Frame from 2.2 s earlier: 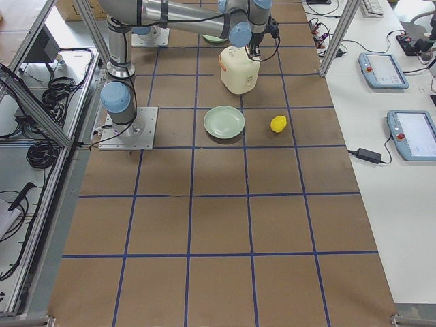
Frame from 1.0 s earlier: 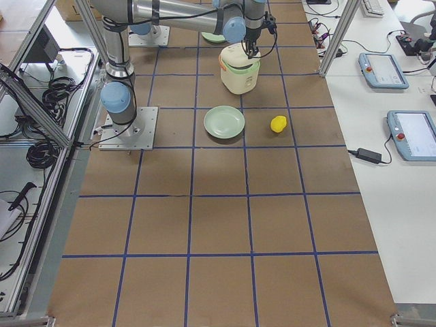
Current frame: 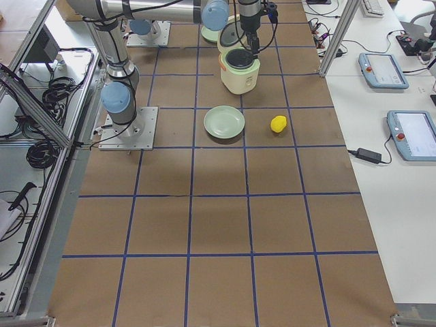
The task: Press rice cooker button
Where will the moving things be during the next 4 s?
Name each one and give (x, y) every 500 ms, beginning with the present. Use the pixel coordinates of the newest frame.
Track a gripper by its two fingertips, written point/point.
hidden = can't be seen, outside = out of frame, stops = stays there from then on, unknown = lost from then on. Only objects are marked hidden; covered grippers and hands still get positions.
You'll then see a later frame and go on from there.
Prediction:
robot gripper: (255, 56)/(257, 56) (253, 52)/(255, 52) (254, 52)/(256, 52) (253, 52)/(255, 52) (249, 53)/(252, 53) (243, 55)/(245, 55) (236, 57)/(238, 57) stops

